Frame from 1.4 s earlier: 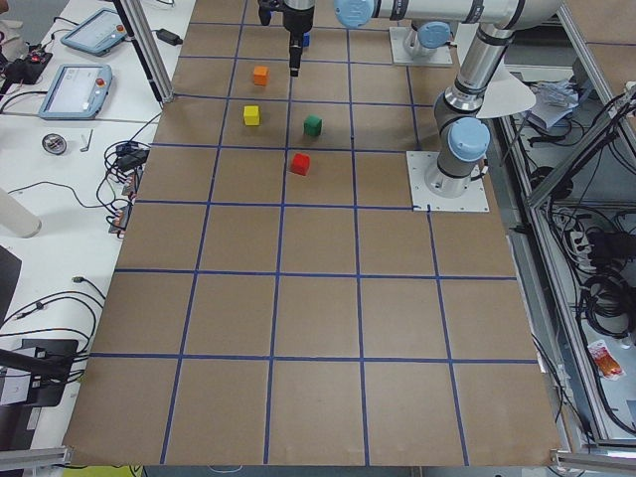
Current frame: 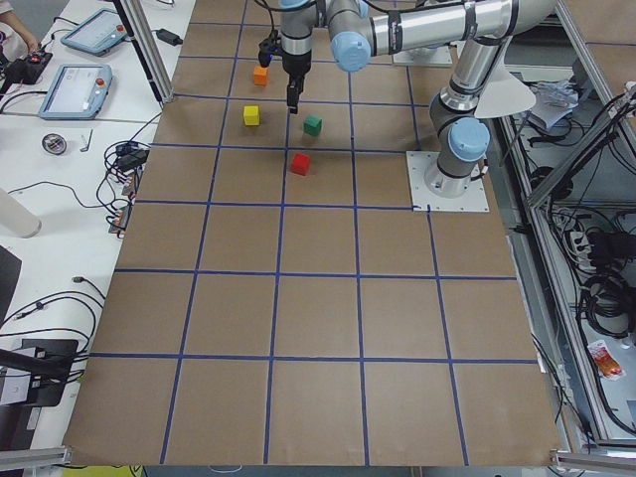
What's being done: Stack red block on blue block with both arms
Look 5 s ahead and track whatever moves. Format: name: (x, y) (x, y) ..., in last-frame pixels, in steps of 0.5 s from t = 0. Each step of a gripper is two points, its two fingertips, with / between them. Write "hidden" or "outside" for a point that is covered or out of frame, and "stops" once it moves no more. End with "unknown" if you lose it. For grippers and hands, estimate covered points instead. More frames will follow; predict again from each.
red block: (300, 164) (300, 164) (300, 164) (297, 155) (290, 138) (285, 121) (289, 107) (293, 94) stops
robot's left gripper: (295, 114)/(300, 94) (289, 150)/(298, 131) (290, 169)/(300, 150) (294, 176)/(302, 159) (292, 166)/(297, 155) (279, 121)/(281, 110) (286, 90)/(286, 79) (294, 97)/(295, 87) (292, 101)/(293, 91) (286, 91)/(287, 74) (278, 86)/(282, 67)

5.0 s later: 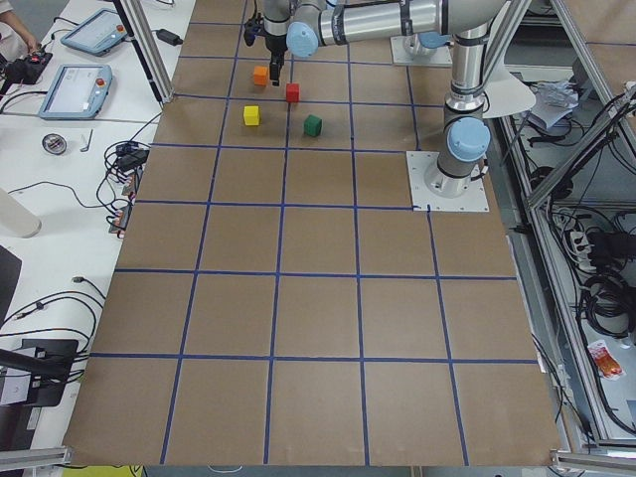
red block: (292, 92) (292, 92) (292, 92) (292, 92) (292, 92) (292, 92) (292, 92) (295, 73) (299, 50) hidden hidden
robot's left gripper: (278, 85)/(282, 67) (286, 77)/(290, 57) (292, 73)/(296, 53) stops
robot's right gripper: outside (300, 11)/outside (296, 37)/(300, 23) (294, 65)/(297, 51) (294, 84)/(296, 70) (293, 96)/(297, 83) (295, 100)/(298, 87) (296, 95)/(298, 87) (298, 60)/(301, 52) (308, 23)/(309, 14) (307, 9)/(308, 1)

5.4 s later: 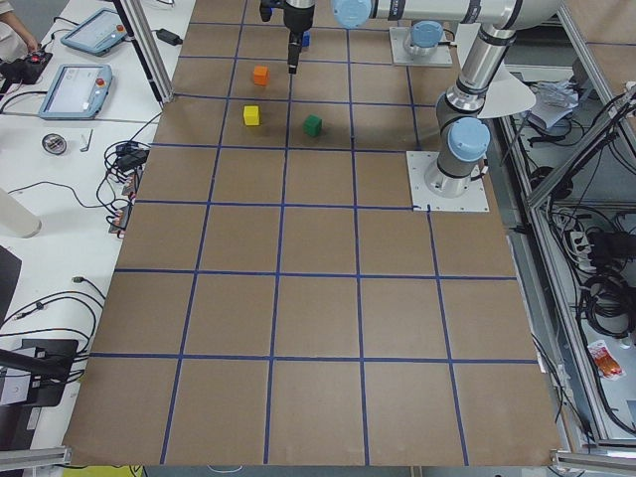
robot's right gripper: (307, 5)/outside (309, 16)/(308, 8) (309, 21)/(307, 14) (307, 24)/(305, 17) (306, 24)/(304, 17) (304, 26)/(302, 19) (305, 28)/(303, 21) (305, 29)/(304, 22) (307, 30)/(305, 24) (308, 31)/(305, 21) (303, 22)/(301, 11)

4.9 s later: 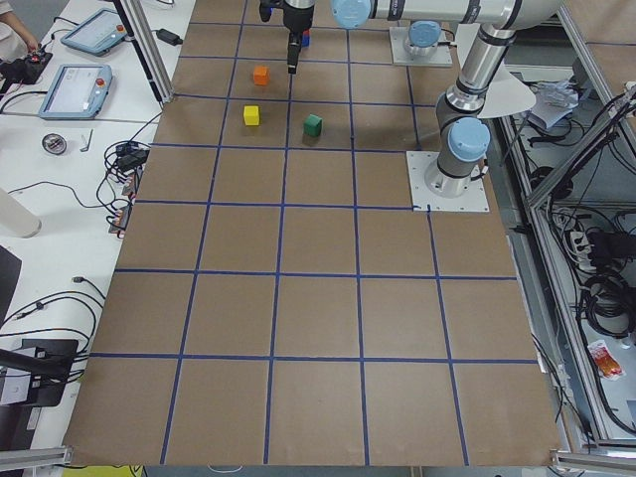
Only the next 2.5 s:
robot's right gripper: (305, 26)/(302, 15) (305, 0)/outside outside outside stops

